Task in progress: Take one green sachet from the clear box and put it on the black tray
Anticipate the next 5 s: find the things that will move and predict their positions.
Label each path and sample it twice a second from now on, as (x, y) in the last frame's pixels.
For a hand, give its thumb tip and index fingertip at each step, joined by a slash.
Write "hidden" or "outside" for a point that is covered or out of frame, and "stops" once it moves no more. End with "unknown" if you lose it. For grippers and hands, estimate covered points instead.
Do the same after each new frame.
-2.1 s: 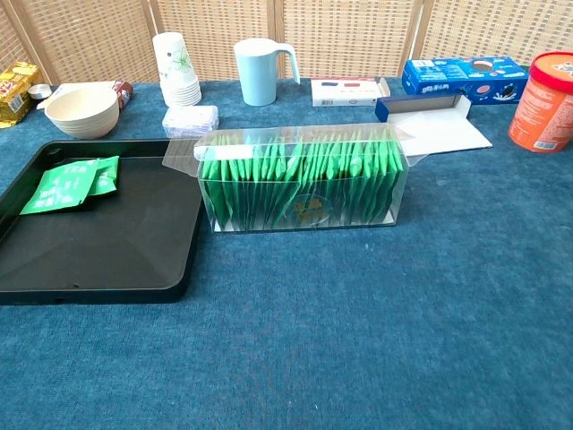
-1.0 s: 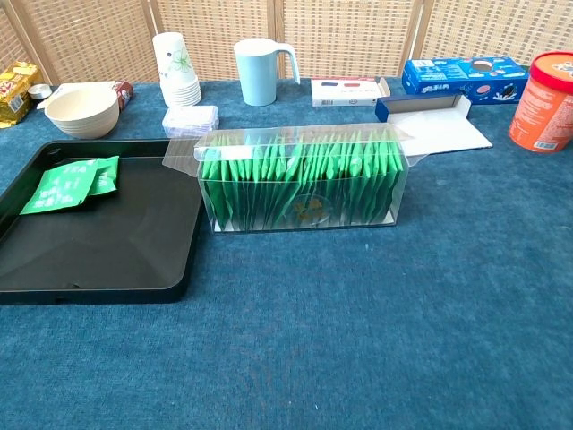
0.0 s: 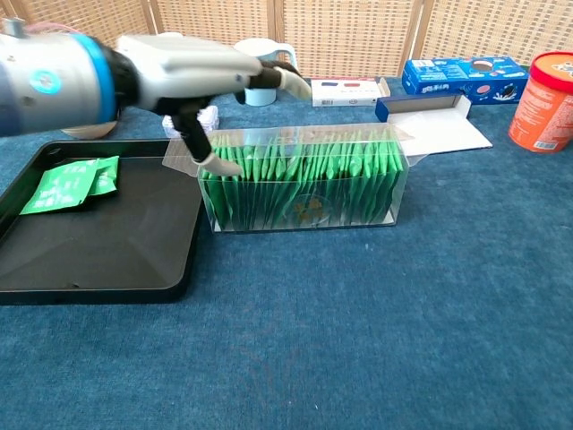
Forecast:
clear plastic box with hinged lid: (302, 178) (302, 178) (302, 177) (301, 172) (300, 168) (298, 164) (295, 163) (295, 163) (295, 163) (295, 165) (296, 168)
five-fingered robot hand: (240, 171)/(310, 97) (274, 167)/(322, 120) (289, 157)/(328, 116) (288, 119)/(314, 99) (284, 81)/(295, 83) (276, 75)/(279, 80) (278, 66)/(274, 76) (290, 40)/(267, 75) (280, 52)/(258, 85) (272, 66)/(250, 94) (267, 53)/(250, 74)

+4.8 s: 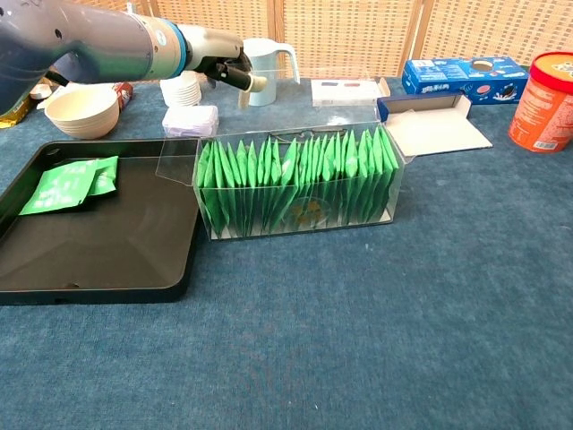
green sachet: (285, 181) (285, 181) (285, 181) (285, 181) (285, 181) (285, 181) (285, 181) (285, 181) (279, 181) stops
green sachet: (295, 180) (295, 180) (295, 180) (295, 180) (295, 180) (295, 180) (295, 180) (295, 180) (288, 180) (279, 180) (283, 180)
green sachet: (306, 179) (306, 179) (306, 179) (306, 179) (306, 179) (306, 179) (306, 179) (306, 179) (299, 179) (288, 179) (291, 179)
five-fingered robot hand: (265, 83)/(243, 107) (270, 7)/(262, 24) (240, 74)/(279, 53) (260, 140)/(298, 119) (281, 157)/(311, 141) (289, 164)/(314, 150) (281, 164)/(307, 150) (281, 166)/(311, 149) (278, 167)/(310, 149) (268, 168)/(295, 154) (277, 169)/(296, 155)

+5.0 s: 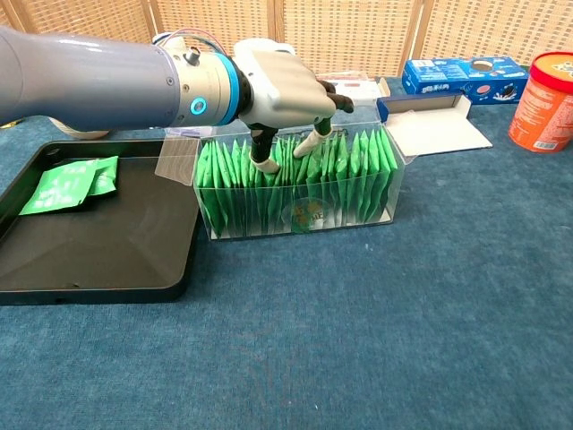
green sachet: (275, 181) (272, 181) (288, 171) (294, 149) (306, 82) (267, 11) (109, 29) hidden (36, 219) (43, 235) (47, 244)
green sachet: (283, 180) (281, 179) (294, 169) (299, 146) (312, 78) (278, 11) (124, 29) (3, 133) (36, 204) (55, 220) (66, 230)
green sachet: (291, 179) (288, 177) (299, 167) (304, 143) (317, 73) (292, 2) (124, 11) (1, 109) (100, 191) (119, 200) (131, 206)
five-fingered robot hand: (277, 169)/(296, 155) (273, 168)/(287, 157) (277, 160)/(280, 151) (284, 137)/(286, 129) (275, 64)/(280, 52) outside (64, 20)/(72, 2) outside outside outside outside

